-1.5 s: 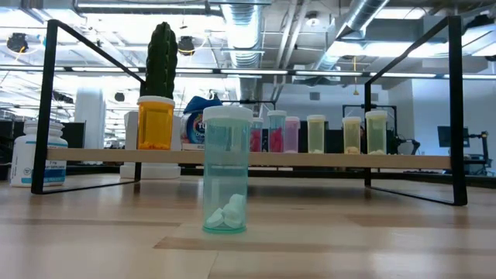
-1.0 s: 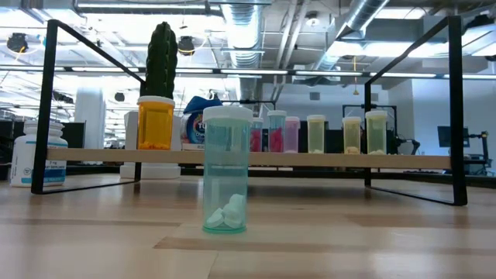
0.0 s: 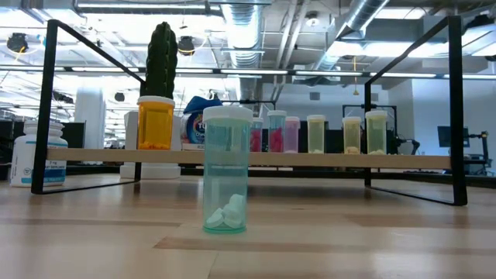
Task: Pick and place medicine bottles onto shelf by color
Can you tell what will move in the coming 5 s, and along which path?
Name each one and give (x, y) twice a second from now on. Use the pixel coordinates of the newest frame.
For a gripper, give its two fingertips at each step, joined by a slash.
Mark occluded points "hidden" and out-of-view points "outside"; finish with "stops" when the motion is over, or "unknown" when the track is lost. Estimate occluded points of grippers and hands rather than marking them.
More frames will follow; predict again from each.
pink pill bottle: hidden hidden hidden hidden (193, 97) (198, 106) (202, 113) (206, 113) (208, 111) (202, 110) (200, 113)
black robot gripper: outside outside outside outside (202, 81)/(186, 83) (205, 93)/(192, 93) (208, 100)/(197, 100) (212, 100)/(200, 99) (213, 98)/(202, 97) (207, 97)/(197, 96) (205, 100)/(196, 99)

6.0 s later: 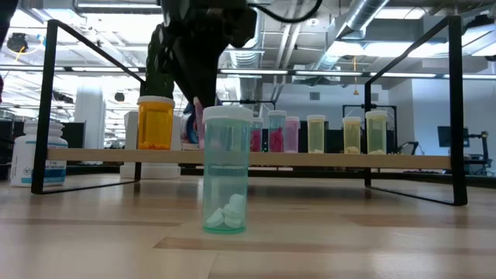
black robot gripper: (209, 113)/(195, 110) (199, 115)/(188, 114) (218, 92)/(200, 100) (155, 78)/(135, 87) (92, 63)/(70, 73) (43, 56)/(19, 66) (49, 78)/(24, 82) (53, 103)/(29, 100) (49, 120)/(30, 118) (48, 131)/(36, 129) (46, 136)/(39, 134)

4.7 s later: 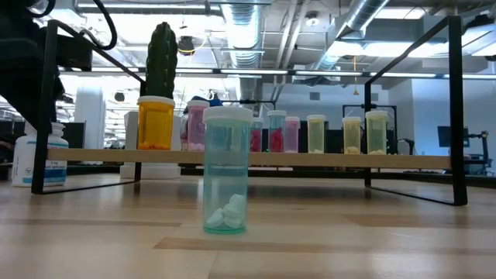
white melatonin bottle: (40, 154) (41, 155) (59, 98) (93, 56) (137, 24) (155, 53) (164, 86) (165, 111) (166, 117) stops
black robot gripper: (49, 134)/(40, 132) (43, 137)/(38, 135) (58, 80)/(46, 78) (92, 38)/(80, 37) (137, 5)/(129, 5) (157, 35)/(144, 34) (168, 67)/(150, 66) (172, 92)/(150, 90) (170, 99)/(149, 97) (167, 101)/(147, 100) (167, 99)/(158, 97)

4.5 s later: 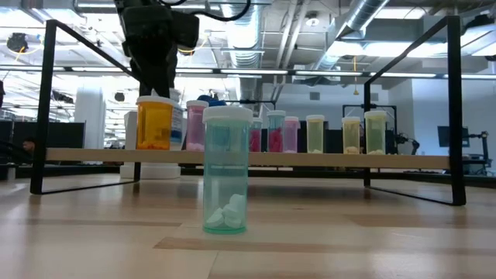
black robot gripper: (167, 101)/(147, 100) (167, 99)/(158, 97) (167, 105)/(154, 102) (173, 96)/(158, 93) (179, 83)/(165, 81) outside outside outside outside outside outside

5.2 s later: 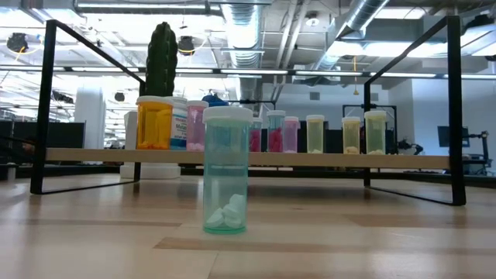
yellow pill bottle: hidden hidden hidden hidden (133, 2) (151, 52) (174, 110) (181, 122) stops
black robot gripper: outside outside outside outside outside outside (176, 99)/(174, 96) (181, 105)/(180, 102) (177, 87)/(178, 83) (159, 59)/(163, 54) outside

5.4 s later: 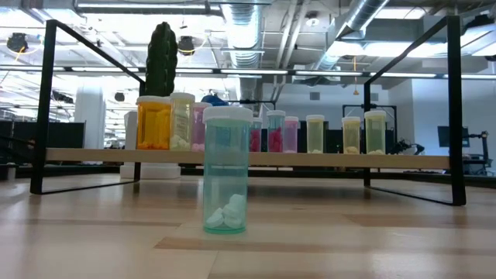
light red pill bottle: hidden hidden hidden hidden hidden hidden (176, 62) (220, 68) (217, 96) (216, 112) (215, 122)
black robot gripper: outside outside outside outside outside outside (192, 75)/(175, 68) (224, 62)/(214, 60) (220, 85)/(217, 87) (216, 104)/(226, 106) (214, 115)/(223, 113)

